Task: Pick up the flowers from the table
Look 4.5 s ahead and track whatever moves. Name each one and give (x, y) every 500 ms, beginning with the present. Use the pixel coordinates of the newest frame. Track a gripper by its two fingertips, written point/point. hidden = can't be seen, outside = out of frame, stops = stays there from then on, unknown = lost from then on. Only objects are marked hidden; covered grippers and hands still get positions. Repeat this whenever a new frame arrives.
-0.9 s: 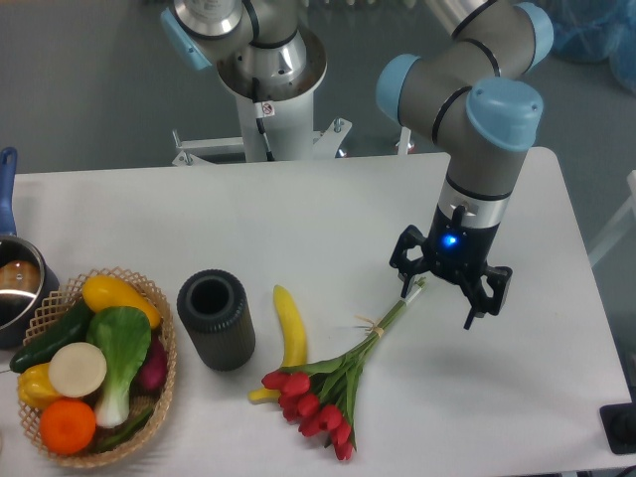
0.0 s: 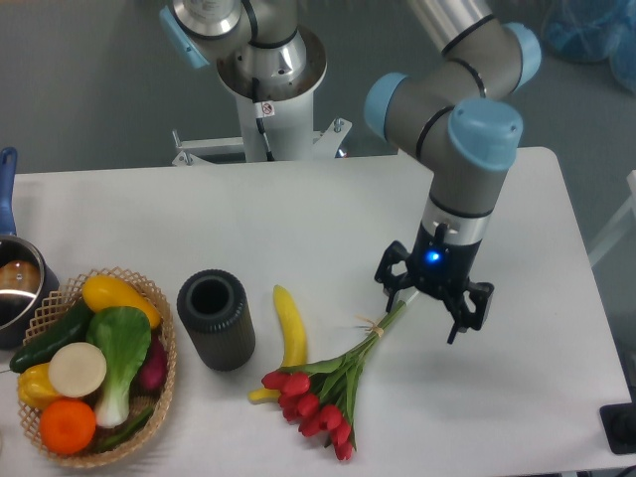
red tulip bouquet: (334, 383) (334, 383) (334, 383) (334, 383) (334, 383) (334, 383) (335, 385) (344, 387) (359, 377) (378, 350)
gripper: (450, 337)/(394, 308) (411, 363)/(360, 334) (404, 365)/(360, 330) (387, 365)/(346, 330) (381, 365)/(346, 335) (373, 365)/(349, 344) (366, 361)/(352, 350) (377, 363)/(364, 353) (394, 352)/(379, 342) (404, 332)/(387, 321)

